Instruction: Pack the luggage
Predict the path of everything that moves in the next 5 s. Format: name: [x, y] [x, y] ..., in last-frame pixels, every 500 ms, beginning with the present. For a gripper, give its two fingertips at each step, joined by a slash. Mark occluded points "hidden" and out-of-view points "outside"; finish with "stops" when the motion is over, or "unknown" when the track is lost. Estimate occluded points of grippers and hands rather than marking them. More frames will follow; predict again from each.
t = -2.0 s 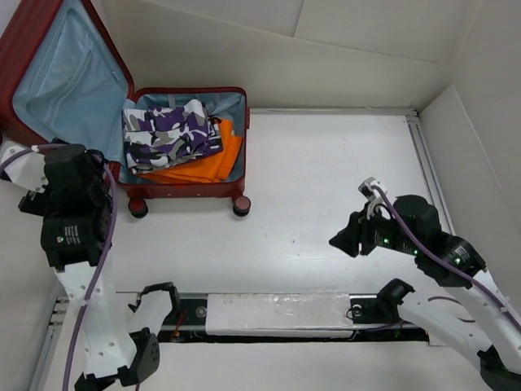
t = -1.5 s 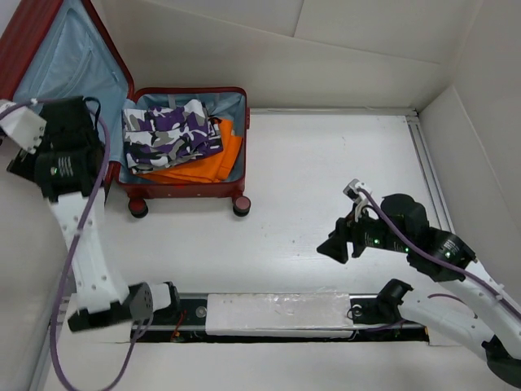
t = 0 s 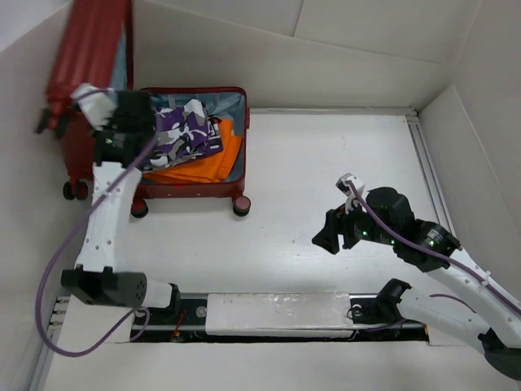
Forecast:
red hard-shell suitcase: [140, 121] [154, 124] [168, 128] [182, 131] [194, 131] [207, 131] [221, 135] [237, 141] [247, 145] [247, 145] [251, 160]
robot's left gripper: [113, 141]/[114, 139] [261, 196]/[290, 195] [190, 104]/[215, 85] [90, 104]/[100, 75] [108, 133]/[116, 109] [127, 137]/[138, 114] [188, 164]/[209, 148] [204, 141]/[227, 121] [161, 87]/[176, 65] [182, 109]/[191, 90] [184, 139]/[198, 121]
robot's right gripper: [312, 240]/[326, 229] [304, 242]/[315, 233] [306, 221]/[308, 220] [257, 165]/[280, 160] [272, 131]/[275, 133] [265, 138]/[265, 138] [319, 161]/[319, 161] [343, 145]/[360, 150] [332, 181]/[332, 181] [314, 182]/[314, 182] [317, 165]/[317, 165]

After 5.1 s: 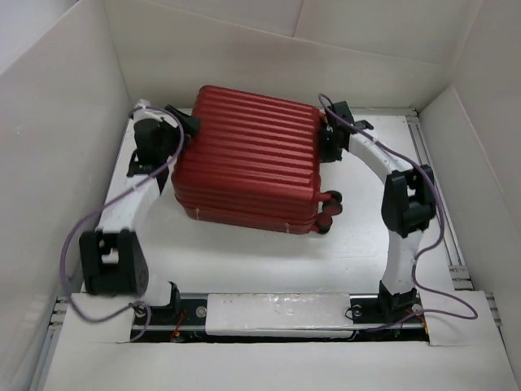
red hard-shell suitcase: [252, 161] [252, 169] [252, 169] [263, 161] [267, 157] [268, 156] [268, 156] [267, 159] [268, 166] [270, 167] [273, 167]
robot's left gripper: [188, 139]/[203, 123] [194, 194]/[217, 181] [181, 202]/[198, 185] [194, 169]/[210, 155] [182, 196]/[192, 183] [196, 200]/[204, 185] [203, 189]/[206, 184] [205, 195]/[206, 192] [211, 211]/[214, 208] [221, 216]/[226, 213] [242, 230]/[251, 228]
robot's right gripper: [316, 161]/[316, 161] [281, 97]/[292, 104] [312, 192]/[312, 192] [293, 244]/[302, 236] [281, 239]/[285, 235] [285, 236]/[286, 236] [284, 239]/[288, 236] [276, 243]/[286, 235] [280, 247]/[291, 237] [286, 240]/[293, 235] [294, 241]/[304, 235]

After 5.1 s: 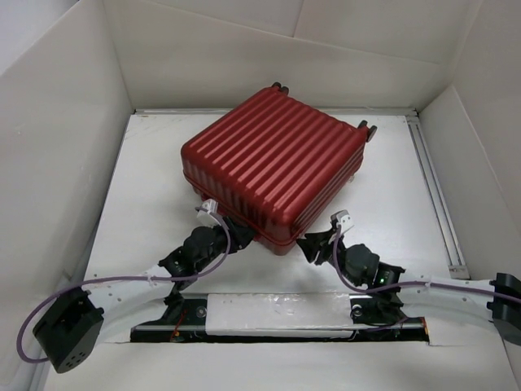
robot's left gripper: [247, 233]/[255, 231] [253, 232]/[260, 231] [253, 232]/[260, 231] [253, 232]/[260, 230] [258, 232]/[264, 230] [262, 236]/[267, 233] [258, 239]/[261, 237] [257, 241]/[260, 240] [217, 225]/[227, 221] [227, 130]/[251, 122] [182, 139]/[197, 124]
robot's right gripper: [296, 239]/[304, 235] [297, 242]/[301, 239] [302, 235]/[310, 230] [300, 235]/[300, 235] [292, 257]/[292, 257] [277, 249]/[277, 249] [255, 236]/[255, 236] [234, 232]/[249, 227] [263, 216]/[263, 216] [347, 200]/[347, 200] [356, 194]/[356, 194]

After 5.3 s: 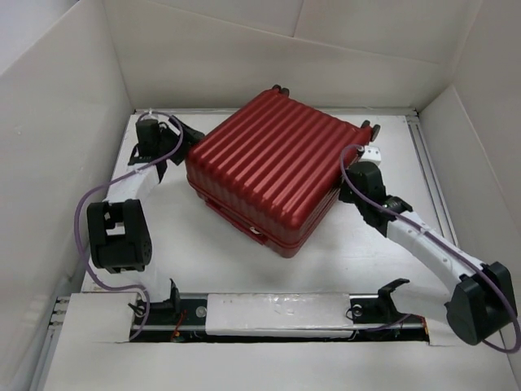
red hard-shell suitcase: [278, 169] [259, 167] [247, 166] [249, 165] [251, 165] [252, 164] [261, 166] [271, 167] stops
robot's left gripper: [193, 150]/[205, 136] [179, 176]/[187, 164] [177, 193]/[197, 181] [182, 196]/[198, 182] [186, 195]/[201, 184] [187, 195]/[201, 185] [189, 185]/[192, 183] [207, 191]/[211, 190] [207, 204]/[218, 201] stops
robot's right gripper: [340, 187]/[340, 187] [317, 151]/[317, 151] [328, 139]/[335, 137] [287, 246]/[295, 239] [285, 223]/[296, 219] [289, 212]/[290, 212] [270, 225]/[270, 225] [201, 282]/[201, 282] [253, 265]/[262, 260] [265, 243]/[278, 239] [270, 230]/[281, 228]

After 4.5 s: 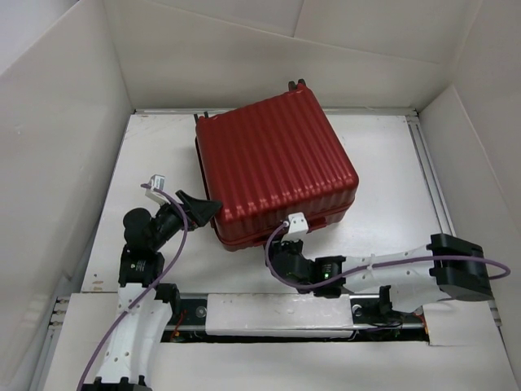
robot's left gripper: [207, 205]/[221, 202] [207, 204]/[220, 201] [209, 202]/[220, 199] [211, 202]/[222, 200] [212, 203]/[222, 201] [212, 203]/[222, 201] [212, 203]/[222, 201] [212, 202]/[222, 201] [212, 204]/[222, 202] [202, 194]/[218, 188] [182, 160]/[196, 140]
robot's right gripper: [265, 243]/[278, 239] [270, 230]/[281, 228] [276, 226]/[276, 226] [281, 231]/[281, 231] [260, 223]/[260, 223] [271, 236]/[283, 231] [278, 235]/[289, 232] [241, 249]/[241, 249] [227, 251]/[228, 251] [272, 261]/[287, 256] [298, 235]/[320, 237]

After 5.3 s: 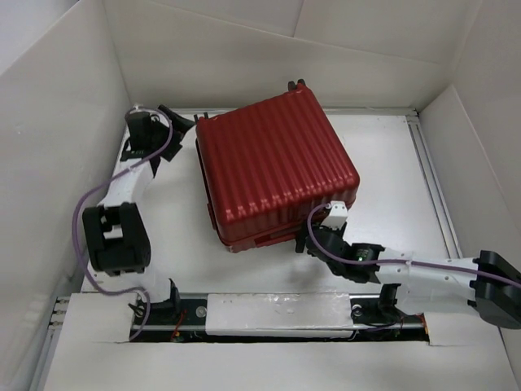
red hard-shell suitcase: [275, 169] [275, 169] [276, 168] [279, 166] [285, 159] [285, 159] [285, 159] [285, 159] [282, 158] [276, 156] [275, 156]
robot's left gripper: [181, 144]/[194, 122] [195, 133]/[204, 113] [204, 131]/[207, 110] [197, 114]/[198, 110] [212, 151]/[212, 149] [188, 135]/[198, 114] [190, 129]/[197, 106] [208, 125]/[210, 103] [210, 122]/[207, 109] [188, 137]/[188, 127] [188, 150]/[188, 149]
robot's right gripper: [297, 235]/[320, 235] [299, 237]/[320, 235] [294, 245]/[315, 241] [304, 233]/[325, 231] [323, 217]/[343, 215] [323, 210]/[346, 205] [309, 226]/[333, 216] [306, 232]/[329, 222] [304, 234]/[326, 225] [304, 221]/[326, 215] [306, 231]/[311, 229]

